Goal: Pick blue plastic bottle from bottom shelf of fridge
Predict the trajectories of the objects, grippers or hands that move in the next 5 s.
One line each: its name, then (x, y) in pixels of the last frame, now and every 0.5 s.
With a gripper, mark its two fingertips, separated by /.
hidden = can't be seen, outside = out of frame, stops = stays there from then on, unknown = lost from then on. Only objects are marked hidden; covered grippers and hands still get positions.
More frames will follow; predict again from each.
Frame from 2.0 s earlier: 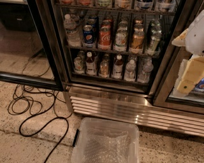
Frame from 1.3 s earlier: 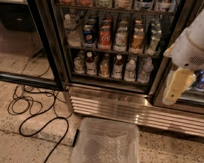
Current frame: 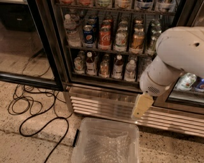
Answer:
robot gripper with yellow fingers: (135, 118)/(142, 80) (123, 119)/(133, 85) (117, 120)/(127, 88) (101, 119)/(114, 90) (96, 120)/(110, 92) (93, 121)/(107, 94) (86, 123)/(102, 99) (84, 119)/(101, 97) (80, 118)/(99, 96) (77, 110)/(98, 92) (76, 101)/(97, 87)

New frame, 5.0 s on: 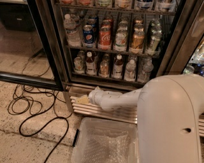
robot gripper with yellow fingers: (76, 101)/(97, 87) (75, 99)/(97, 86) (73, 95)/(96, 82) (73, 88)/(95, 77) (76, 82)/(92, 76) (78, 79)/(91, 75) (78, 79)/(91, 74) (80, 77)/(94, 73) (82, 76)/(96, 71) (83, 74)/(98, 69) (82, 73)/(97, 68)

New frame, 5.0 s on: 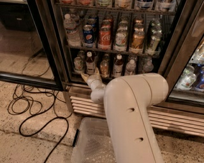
robot gripper with yellow fingers: (82, 73)/(97, 68) (80, 72)/(96, 66) (79, 72)/(96, 66) (82, 70)/(97, 65) (84, 69)/(98, 65) (86, 67)/(100, 63) (84, 65)/(99, 62) stops

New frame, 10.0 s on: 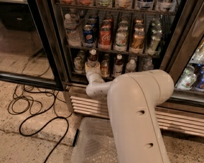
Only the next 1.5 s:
robot gripper with yellow fingers: (86, 63)/(99, 62) (86, 63)/(99, 63) (87, 64)/(100, 64) (88, 66)/(101, 66)

